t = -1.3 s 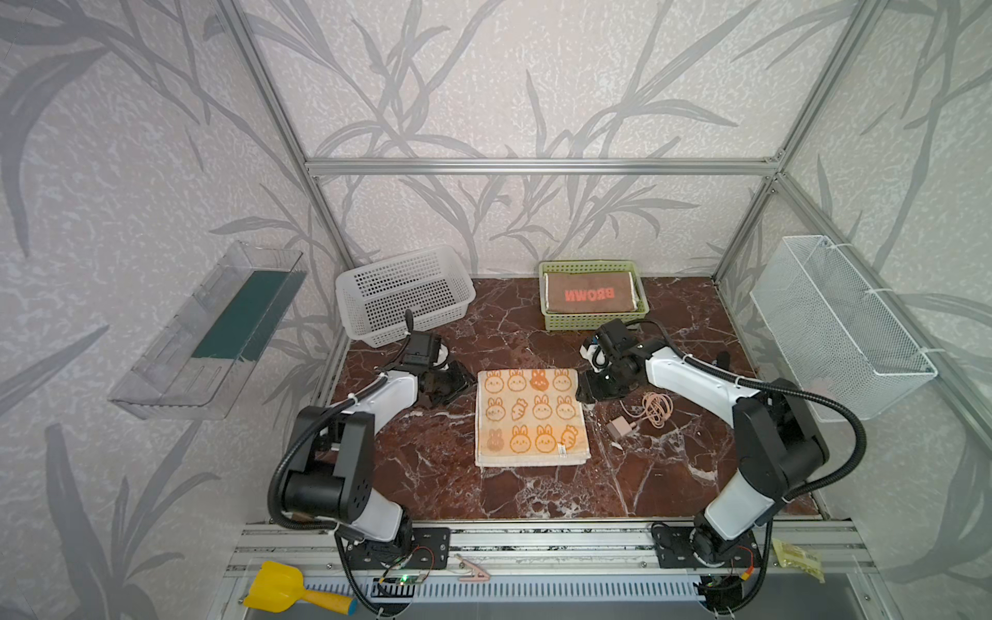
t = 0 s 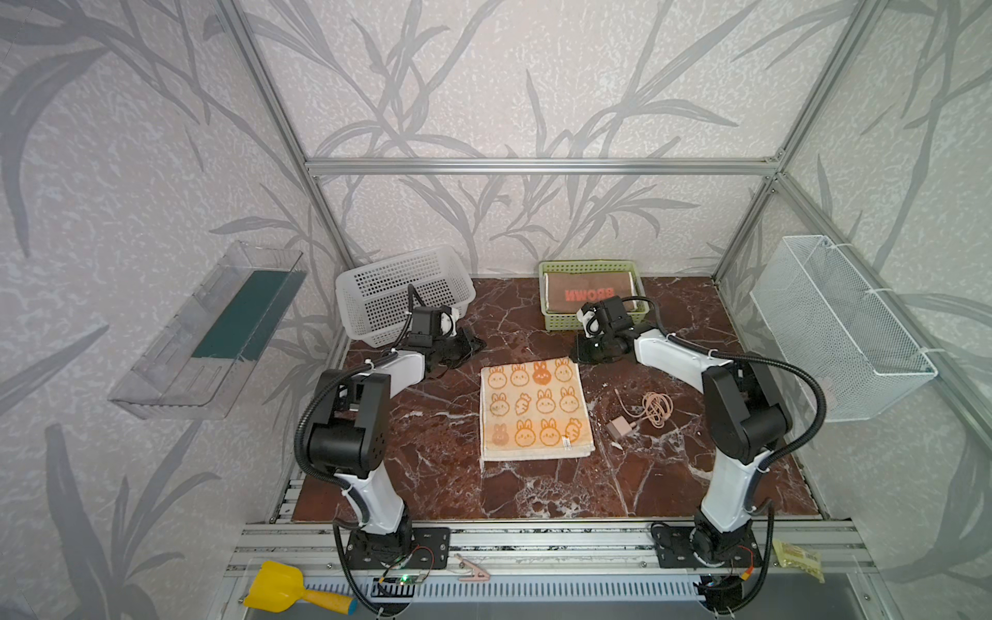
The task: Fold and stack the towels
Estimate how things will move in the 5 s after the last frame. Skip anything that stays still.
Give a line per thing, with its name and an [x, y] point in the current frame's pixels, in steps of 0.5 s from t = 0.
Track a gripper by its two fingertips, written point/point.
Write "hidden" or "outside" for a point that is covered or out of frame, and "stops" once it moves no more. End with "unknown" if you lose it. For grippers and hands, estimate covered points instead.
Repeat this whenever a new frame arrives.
orange bunny-print towel: [535, 411] [538, 408] [541, 405] [544, 401] [533, 395] [528, 396] [527, 401] [527, 405] [525, 404] [521, 392] [542, 317]
robot's left gripper: [488, 344]/[488, 344] [484, 359]/[484, 359] [482, 362]/[491, 355] [500, 358]/[501, 357] [491, 336]/[491, 336] [483, 364]/[483, 364] [481, 401]/[482, 400] [463, 385]/[470, 380] [487, 403]/[496, 400] [485, 409]/[494, 406] [484, 386]/[494, 383]
robot's right gripper: [570, 355]/[571, 355] [574, 366]/[575, 366] [571, 358]/[572, 358] [570, 357]/[571, 357] [576, 350]/[576, 350] [573, 376]/[574, 376] [576, 414]/[579, 414] [574, 409]/[591, 412] [558, 418]/[576, 423] [558, 391]/[559, 391] [557, 293]/[559, 293]

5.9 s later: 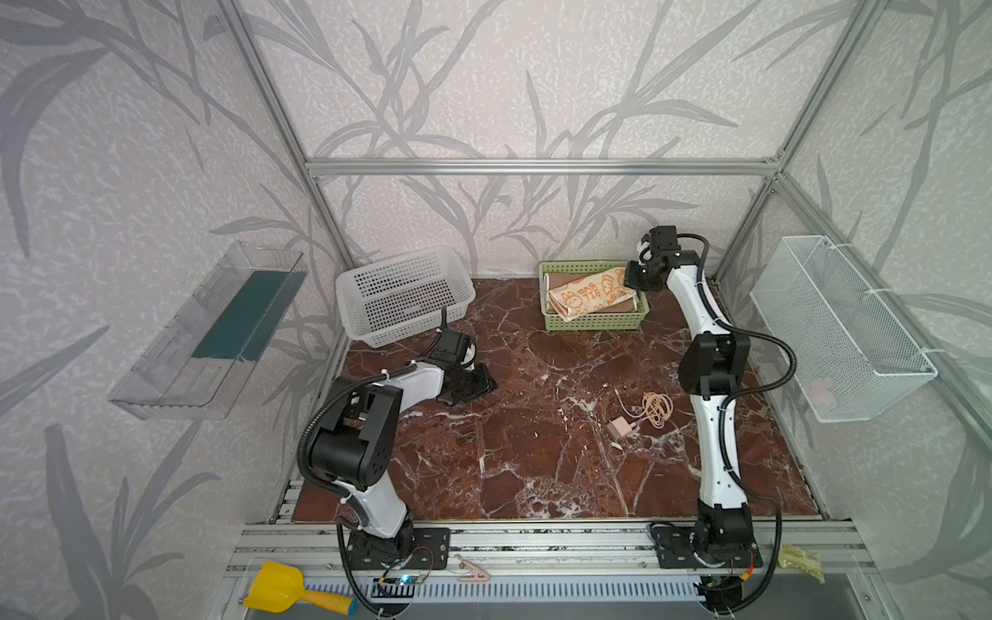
robot's left gripper: [490, 389]/[499, 385] [495, 381]/[505, 377] [496, 381]/[505, 377] [496, 382]/[505, 378] [496, 383]/[505, 379] [495, 384]/[504, 380] [468, 355]/[484, 352] [389, 330]/[429, 323] [380, 377]/[418, 369] [390, 367]/[426, 361] [391, 359]/[428, 354]
robot's right gripper: [625, 281]/[627, 282] [621, 291]/[639, 295] [589, 276]/[611, 274] [550, 309]/[571, 305] [559, 298]/[560, 298] [552, 283]/[563, 284] [573, 270]/[597, 271] [637, 314]/[676, 317] [651, 366]/[690, 368] [646, 367]/[683, 367] [645, 363]/[683, 363]

